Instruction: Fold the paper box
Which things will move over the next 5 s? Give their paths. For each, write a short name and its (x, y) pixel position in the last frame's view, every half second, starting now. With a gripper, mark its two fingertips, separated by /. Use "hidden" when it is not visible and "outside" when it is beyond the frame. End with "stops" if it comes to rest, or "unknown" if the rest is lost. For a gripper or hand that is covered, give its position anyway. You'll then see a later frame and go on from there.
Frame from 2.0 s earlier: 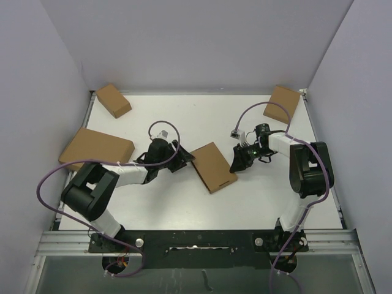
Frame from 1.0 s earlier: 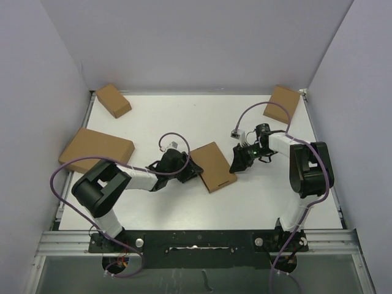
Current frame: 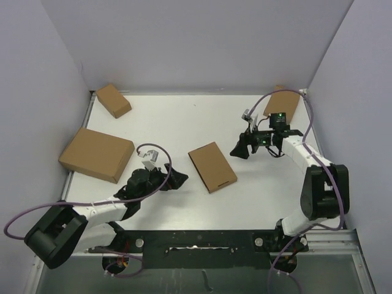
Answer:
flat brown cardboard box: (213, 167) (213, 167) (213, 167) (215, 165) (216, 163) (215, 163) (215, 163) (215, 160) (215, 158) (211, 144) (212, 137)
robot's left gripper: (173, 176)/(187, 176) (182, 179)/(194, 176) (183, 178)/(195, 173) (189, 174)/(200, 167) (195, 168)/(206, 160) (197, 170)/(208, 163) (200, 167)/(210, 160) (199, 166)/(209, 159) (208, 162)/(213, 159) (200, 152)/(205, 152) (202, 139)/(205, 145)
robot's right gripper: (231, 153)/(237, 143) (227, 162)/(232, 160) (227, 163)/(228, 163) (230, 162)/(231, 162) (232, 161)/(232, 162) (232, 162)/(233, 162) (231, 164)/(232, 165) (230, 165)/(230, 165) (227, 166)/(228, 167) (230, 160)/(234, 159) (252, 144)/(256, 143)

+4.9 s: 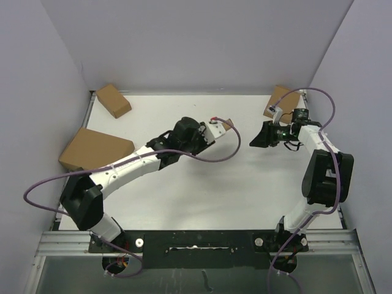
flat brown cardboard box: (212, 135) (211, 150) (210, 159) (209, 162) (208, 162) (209, 159) (210, 156) stops
robot's left gripper: (201, 137)/(204, 143) (206, 145)/(205, 161) (210, 160)/(210, 183) (177, 139)/(192, 147) (187, 131)/(197, 133) (197, 146)/(204, 148) (200, 140)/(208, 142) (183, 130)/(197, 133) (163, 143)/(179, 145) (151, 142)/(166, 144) (141, 122)/(160, 126)
robot's right gripper: (250, 144)/(254, 143) (255, 145)/(259, 144) (251, 147)/(255, 145) (234, 165)/(234, 159) (211, 187)/(210, 186) (209, 176)/(209, 174) (211, 173)/(211, 171) (218, 166)/(218, 163) (250, 142)/(253, 137) (260, 138)/(275, 120) (273, 112)/(296, 99)

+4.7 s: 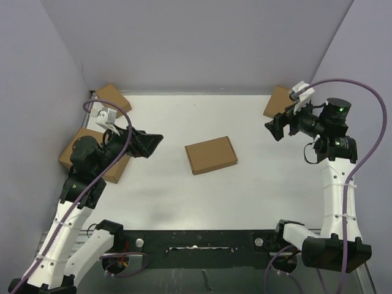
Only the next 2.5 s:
robot's left gripper: (145, 131)/(162, 135) (140, 122)/(160, 127) (141, 123)/(160, 127) (142, 123)/(162, 127) stops
robot's right gripper: (266, 124)/(286, 109) (275, 108)/(300, 96) (280, 105)/(306, 97) (283, 105)/(309, 98) (286, 105)/(312, 98) (286, 103)/(311, 97)

